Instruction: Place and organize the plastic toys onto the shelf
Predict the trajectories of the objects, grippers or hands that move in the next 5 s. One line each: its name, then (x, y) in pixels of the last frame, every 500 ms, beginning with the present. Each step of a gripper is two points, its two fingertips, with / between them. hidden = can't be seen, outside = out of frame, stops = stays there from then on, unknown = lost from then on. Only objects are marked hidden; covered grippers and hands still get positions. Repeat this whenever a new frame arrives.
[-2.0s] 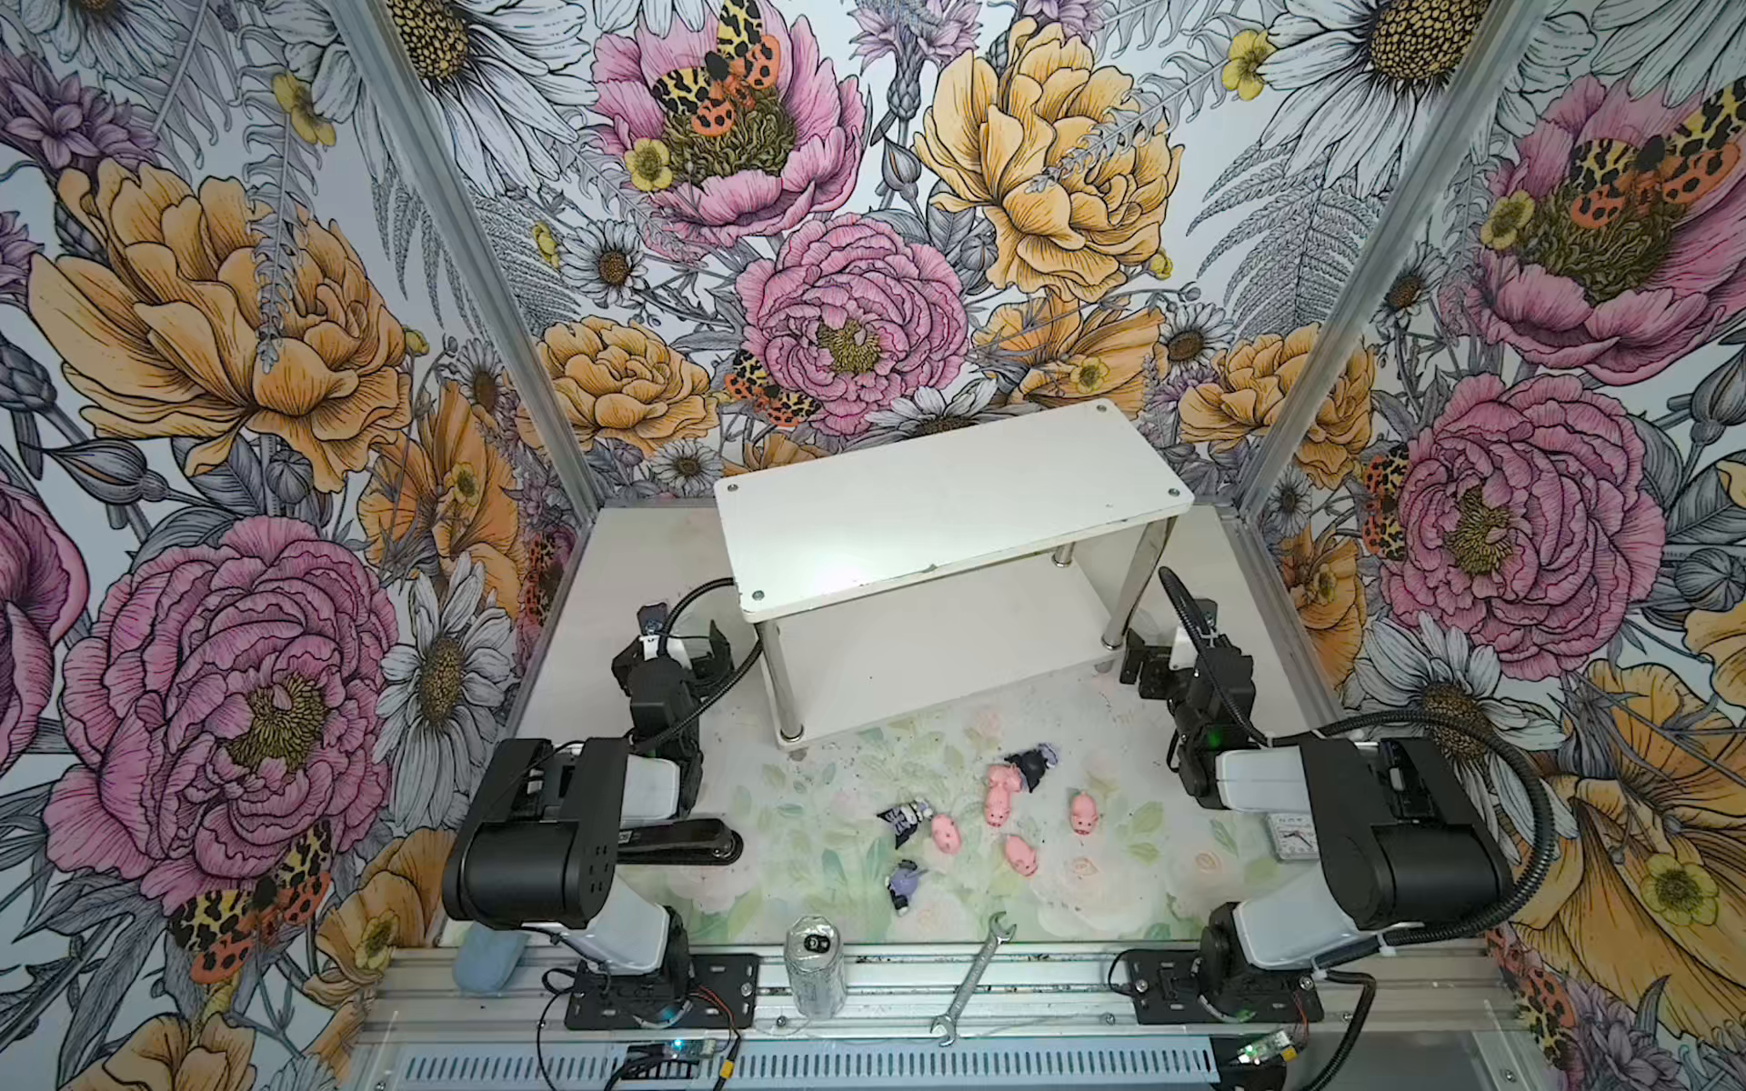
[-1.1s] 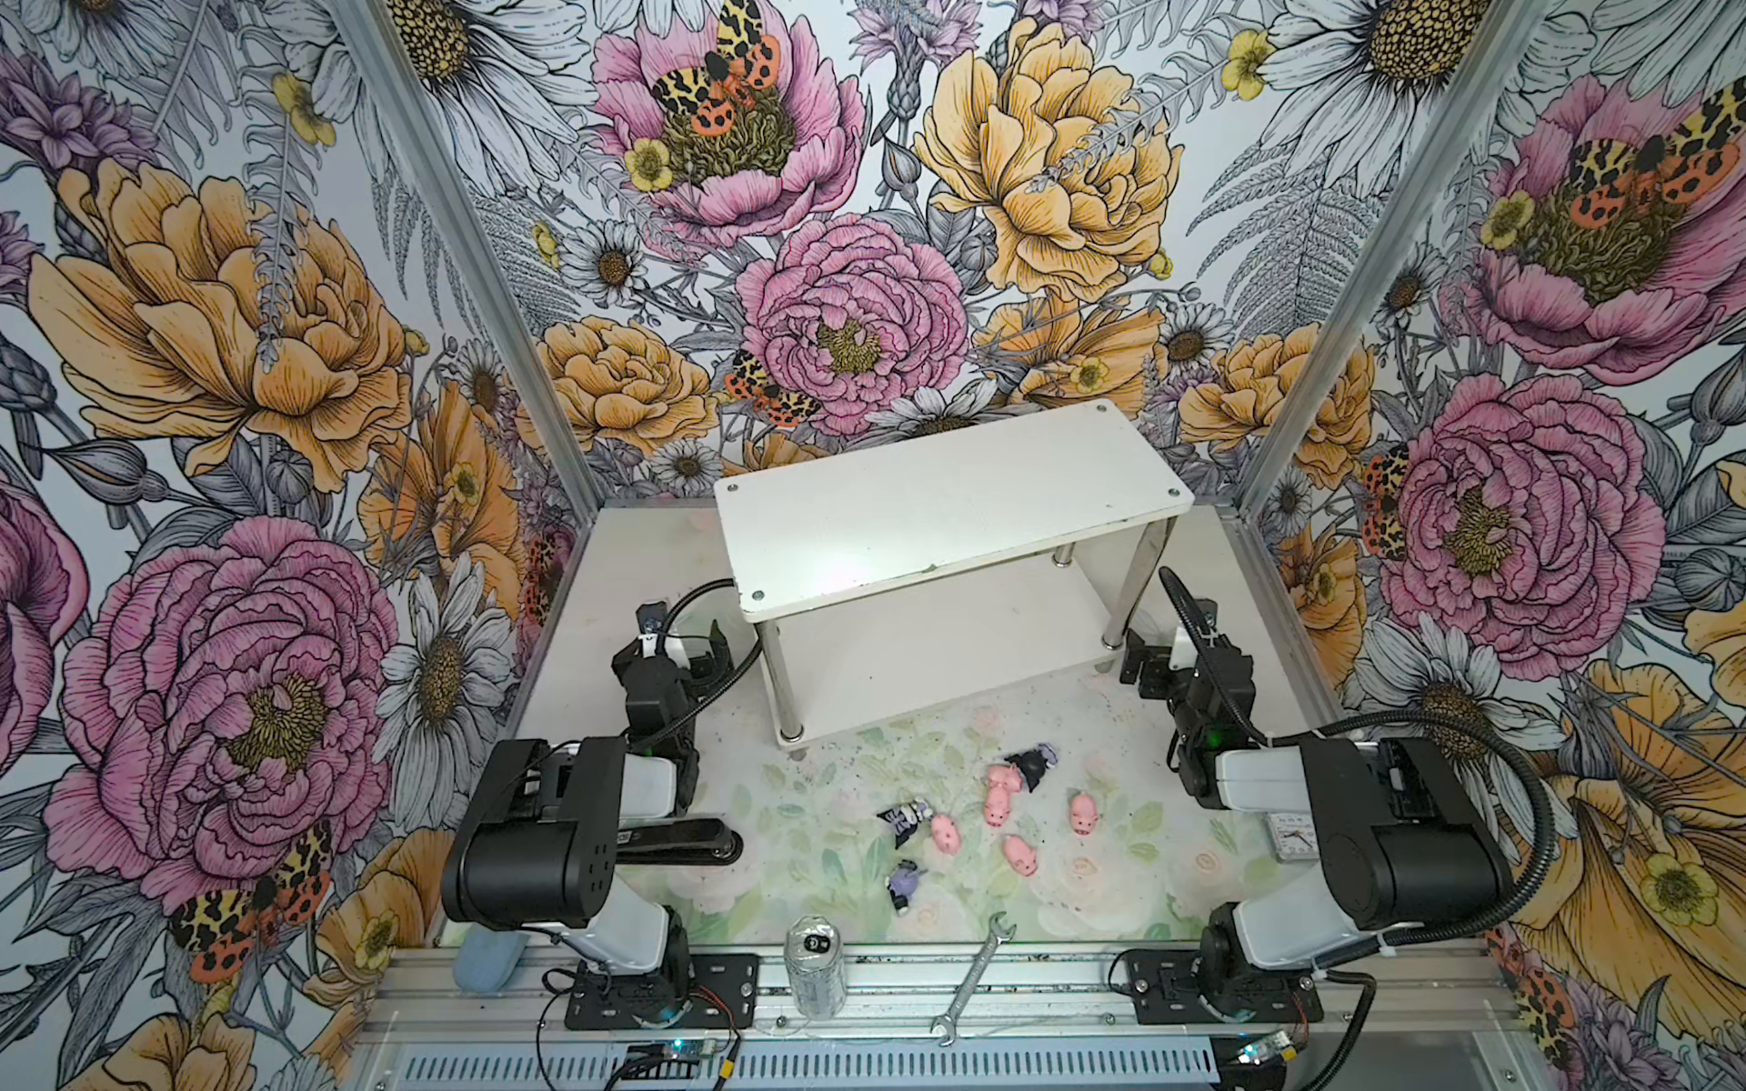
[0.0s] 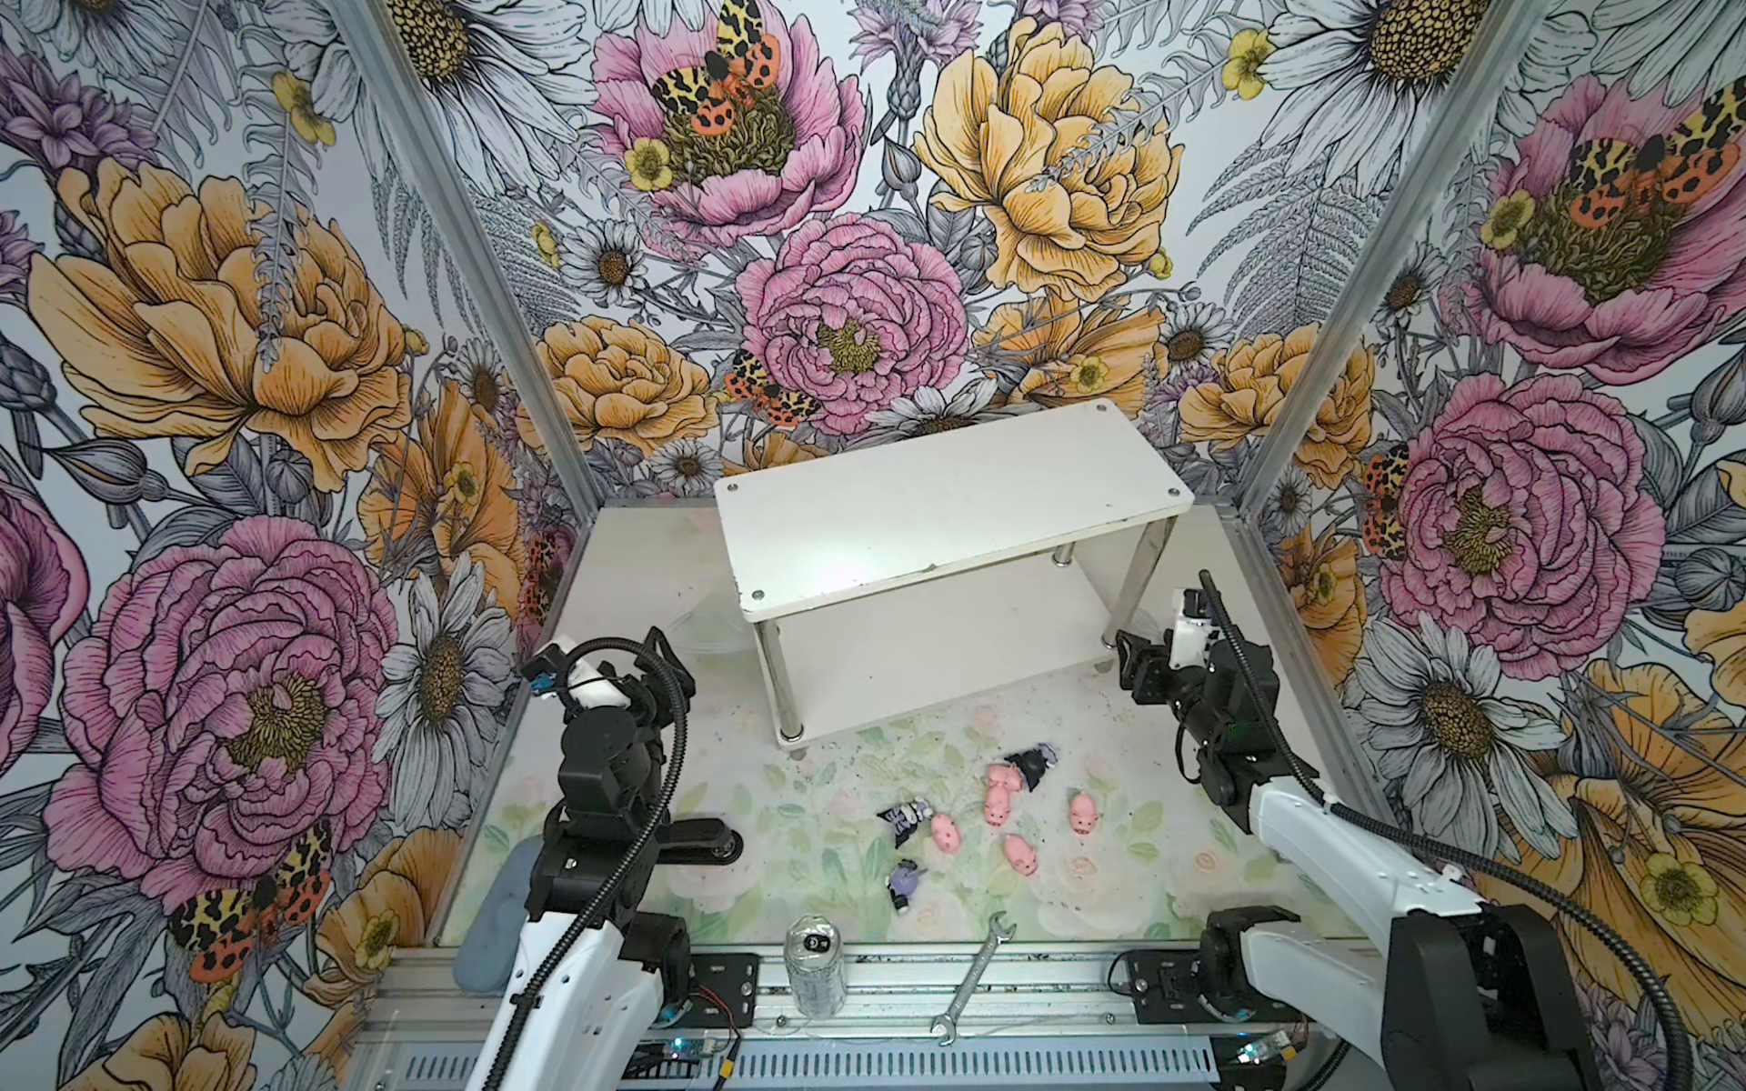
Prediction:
white two-tier shelf: (949, 565) (948, 562) (953, 545) (966, 521) stops
robot's left gripper: (609, 663)/(656, 632) (742, 695)/(794, 685) (778, 629)/(811, 621) (789, 592)/(827, 584) (767, 640)/(816, 632) (707, 681)/(757, 662) (701, 689)/(750, 668) (711, 690)/(759, 670) (719, 691)/(767, 672) (740, 685)/(788, 668) (757, 680)/(805, 665)
robot's right gripper: (1120, 634)/(1165, 634) (1107, 591)/(1151, 589) (1103, 569)/(1144, 568) (1088, 594)/(1136, 592) (967, 751)/(1010, 713) (883, 810)/(905, 758) (880, 812)/(897, 764) (899, 837)/(914, 790) (901, 817)/(911, 790) (918, 733)/(934, 717) (961, 653)/(983, 648)

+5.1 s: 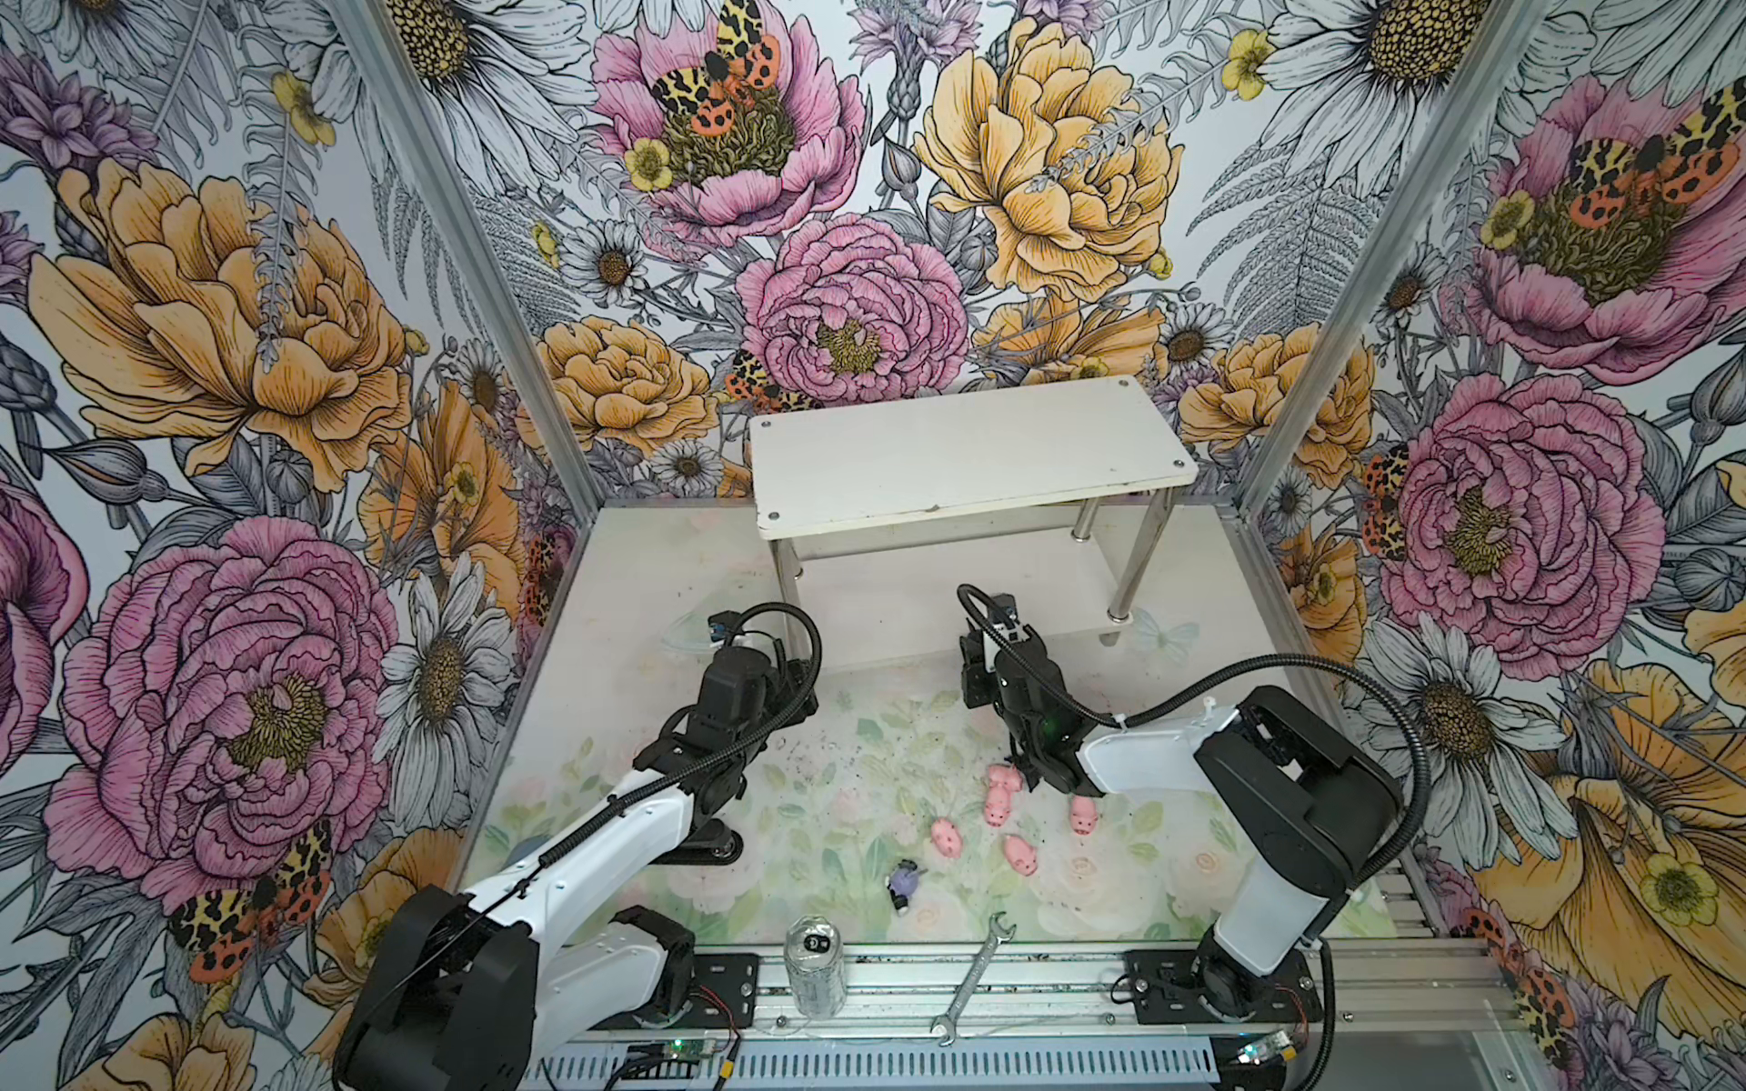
black and white figurine: hidden (949, 666) (944, 726) hidden (947, 734) (947, 734) hidden hidden hidden hidden (863, 726)
robot's left gripper: (760, 681)/(808, 667) (769, 683)/(818, 670) (782, 685)/(845, 671) (756, 670)/(812, 647) (794, 680)/(837, 670) (813, 704)/(859, 694) (809, 709)/(858, 697) (818, 729)/(871, 721) (744, 740)/(793, 714) (713, 747)/(759, 714) (722, 747)/(768, 715)
robot's right gripper: (965, 639)/(987, 635) (940, 665)/(962, 659) (934, 731)/(956, 725) (924, 739)/(956, 732) (942, 745)/(966, 741) (935, 761)/(967, 753) (860, 777)/(886, 758) (941, 715)/(957, 711) (857, 751)/(872, 742) (835, 739)/(856, 727) (859, 725)/(880, 718)

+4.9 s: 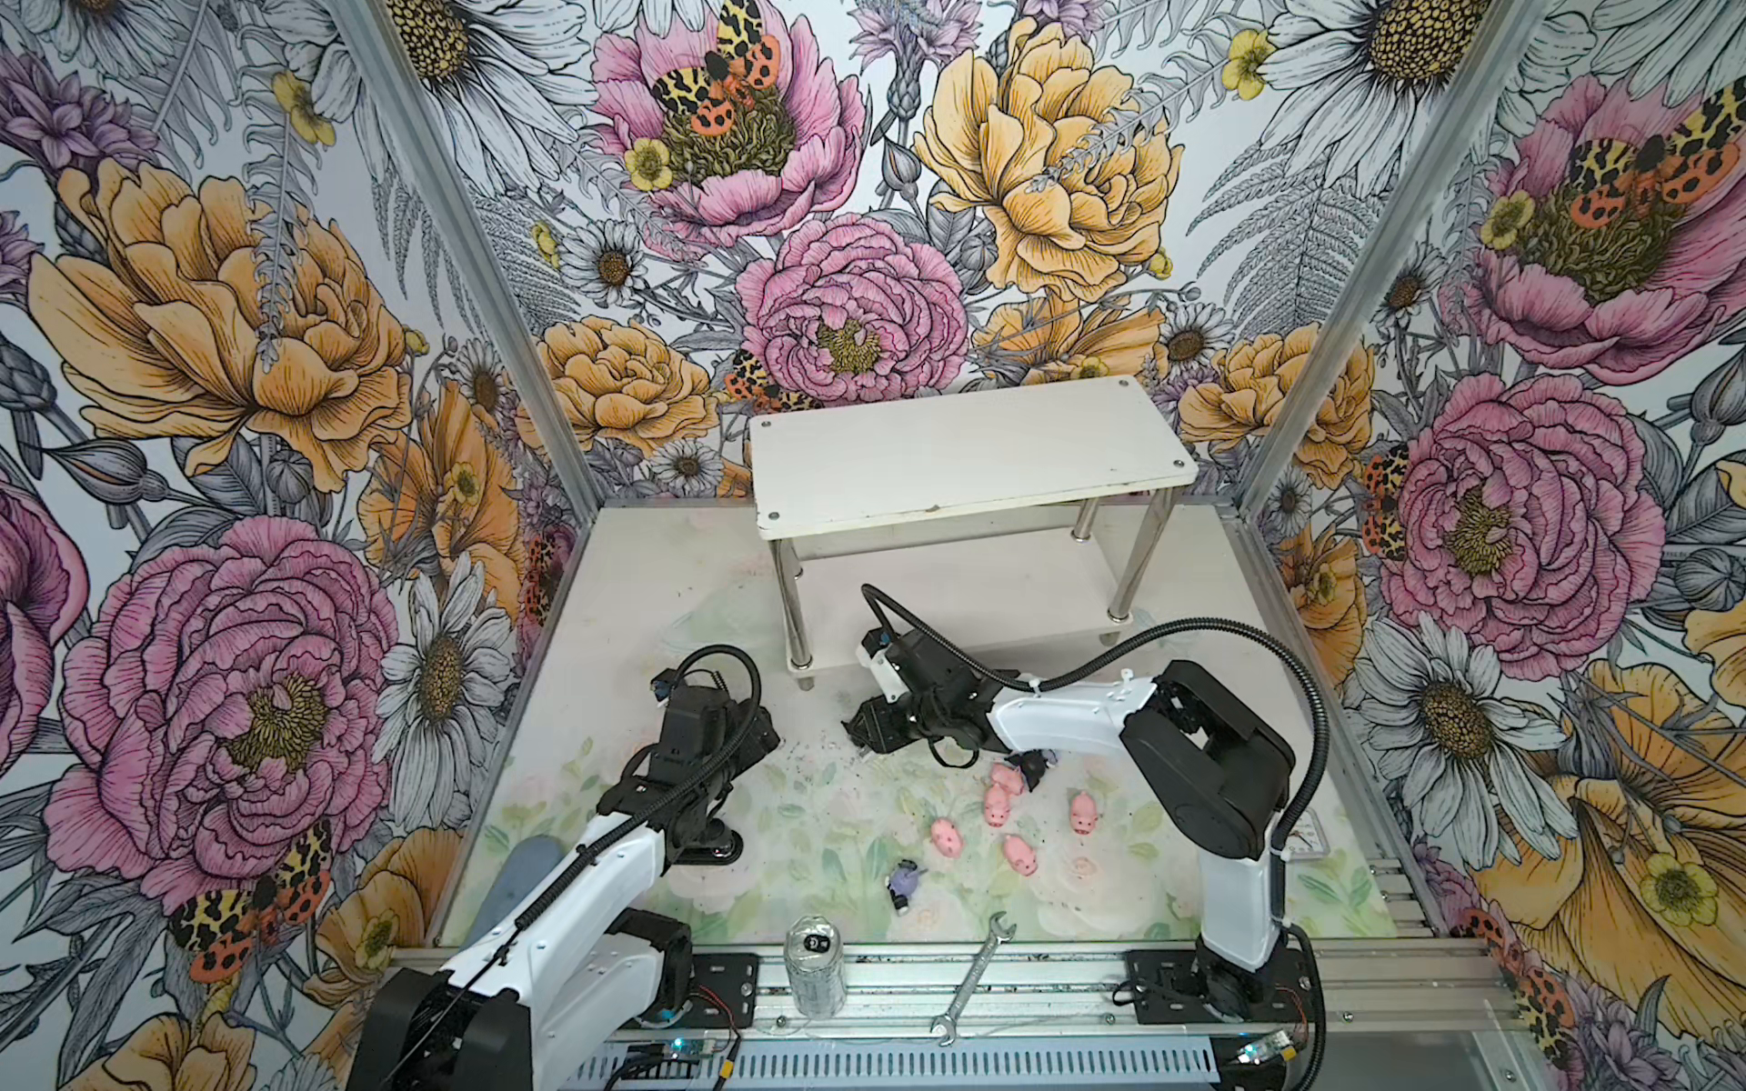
black and white figurine: (857, 728) (887, 717) (889, 720) hidden hidden (908, 649) (903, 616) (908, 611) (910, 625) (914, 666) hidden
robot's left gripper: (720, 747)/(765, 715) (734, 749)/(781, 719) (754, 744)/(801, 718) (749, 740)/(797, 713) (749, 742)/(797, 716) (796, 717)/(848, 698) (877, 662)/(923, 659) (893, 635)/(925, 637) (899, 644)/(912, 645) (866, 639)/(880, 640) (810, 677)/(843, 671)
robot's right gripper: (853, 726)/(874, 718) (881, 716)/(908, 712) (885, 716)/(925, 703) (874, 731)/(908, 719) (882, 723)/(903, 715) (892, 651)/(907, 651) (887, 616)/(892, 620) (892, 604)/(895, 609) (893, 611)/(899, 615) (899, 665)/(912, 664) (900, 783)/(918, 774)

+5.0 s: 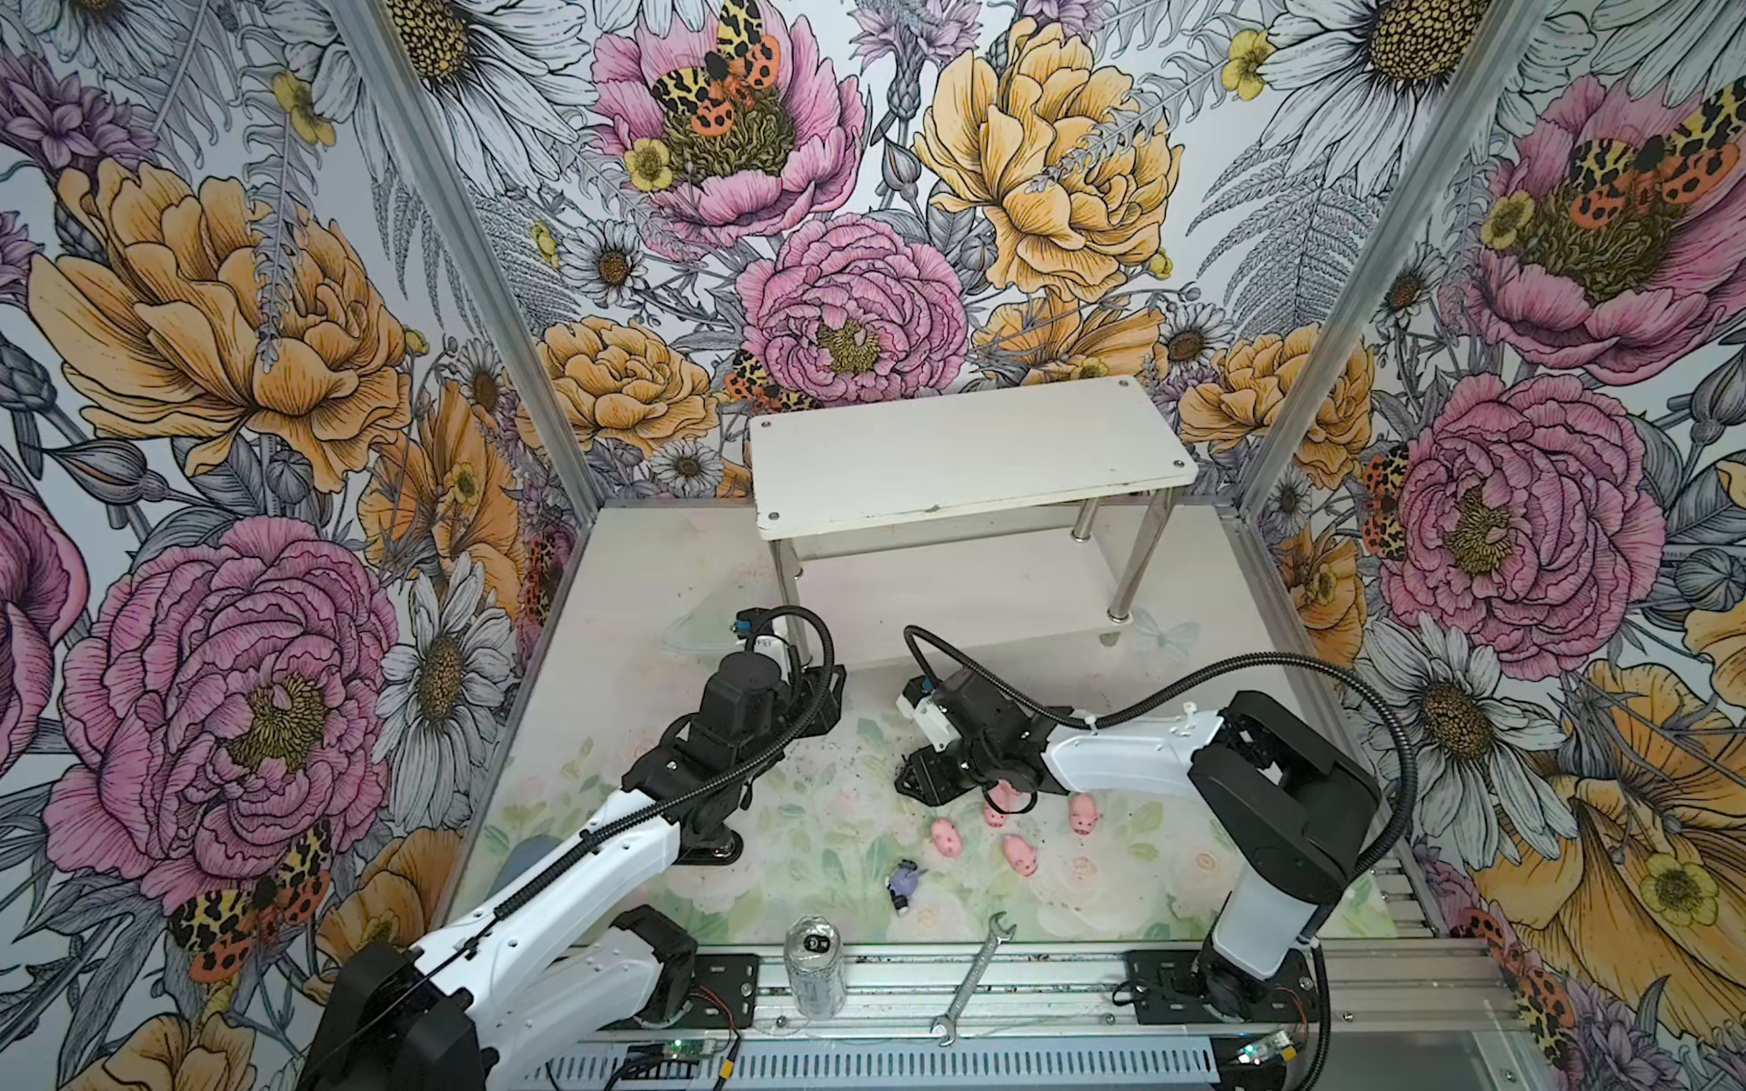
black and white figurine: hidden hidden (947, 775) (949, 775) (950, 775) (954, 775) (949, 772) (944, 766) (898, 646) (866, 633) (844, 634)
robot's left gripper: (810, 677)/(843, 671) (811, 704)/(857, 693) (815, 704)/(862, 693) (805, 706)/(851, 694) (812, 713)/(858, 701) (823, 723)/(869, 713) (823, 721)/(870, 711) (811, 713)/(857, 700) (776, 696)/(821, 679) (755, 708)/(799, 687) (751, 715)/(796, 694)
robot's right gripper: (900, 783)/(918, 774) (912, 772)/(945, 755) (910, 739)/(944, 724) (931, 757)/(964, 748) (940, 781)/(977, 770) (940, 772)/(974, 766) (929, 767)/(952, 766) (922, 751)/(942, 751) (883, 635)/(900, 630) (850, 612)/(866, 603) (829, 623)/(845, 614)

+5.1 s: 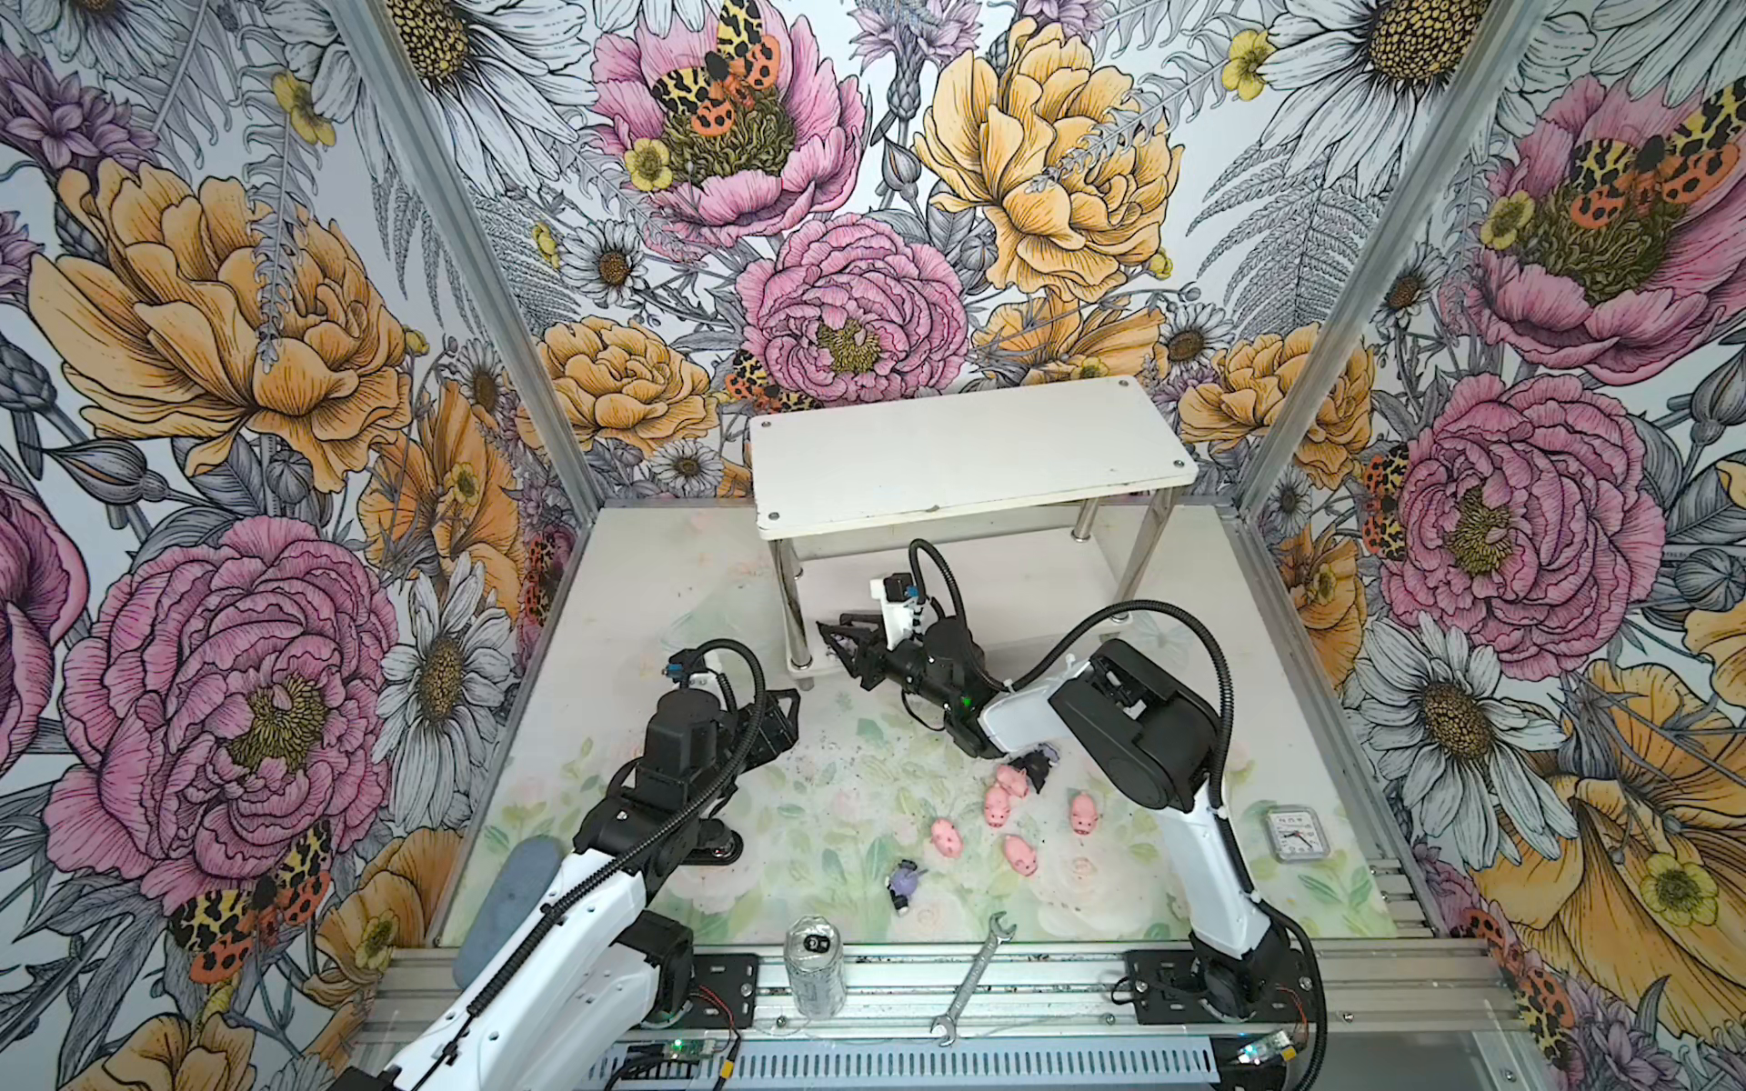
purple figurine: (903, 881) (903, 881) (903, 881) (903, 881) (903, 881) (903, 881) (903, 881) (903, 881) (903, 881) hidden (878, 848)
robot's left gripper: (750, 716)/(795, 696) (749, 718)/(794, 696) (747, 718)/(792, 696) (746, 718)/(791, 696) (746, 718)/(791, 695) (765, 730)/(809, 714) (806, 772)/(854, 769) (831, 784)/(882, 788) (810, 770)/(862, 769) (783, 762)/(835, 755) (768, 767)/(819, 758)
robot's right gripper: (828, 624)/(844, 615) (832, 625)/(848, 615) (832, 626)/(851, 615) (824, 633)/(852, 616) (833, 639)/(868, 620) (889, 652)/(929, 635) (1007, 738)/(1035, 738) (997, 792)/(1015, 789) (898, 876)/(936, 853) (870, 886)/(888, 875) (886, 838)/(893, 833)

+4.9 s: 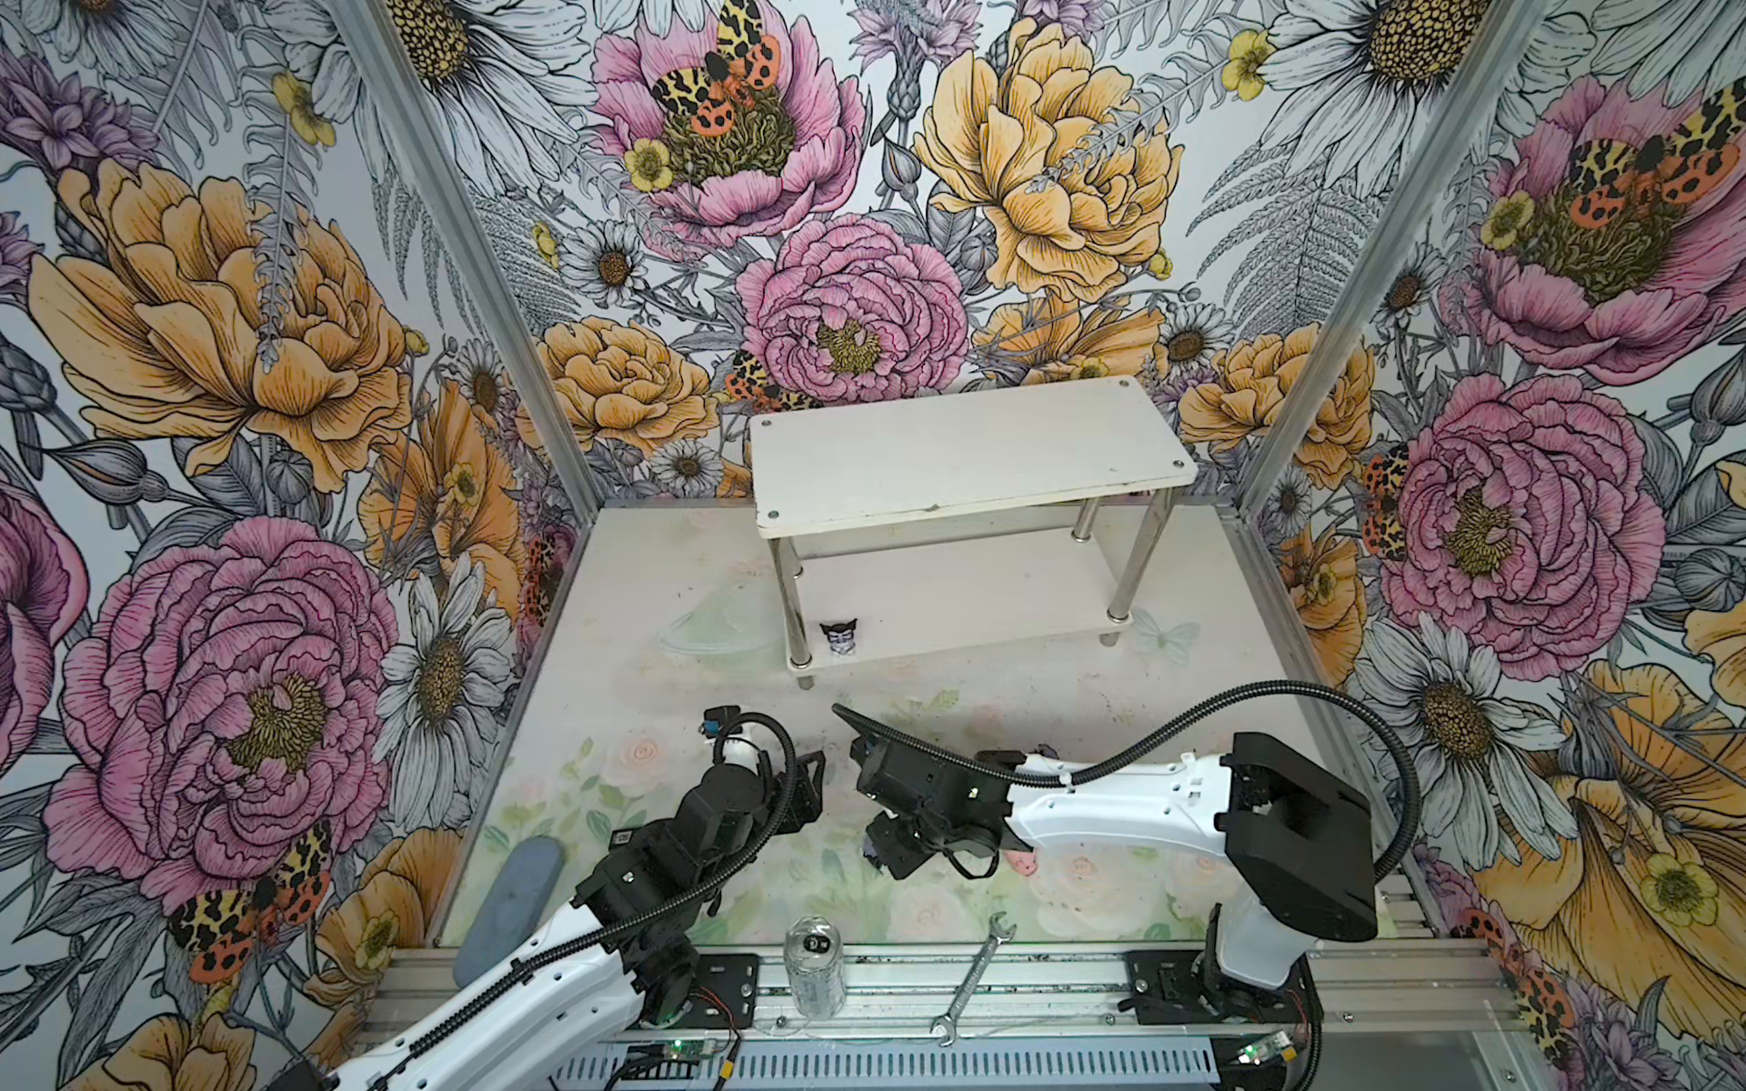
robot's right gripper: (880, 842)/(888, 837) (891, 839)/(892, 838) (883, 890)/(884, 889) (931, 811)/(933, 811) (867, 818)/(891, 804) (874, 815)/(886, 808) (876, 807)/(878, 806) (872, 803)/(873, 801) (881, 815)/(889, 805) (898, 804)/(913, 785) (867, 824)/(868, 822)

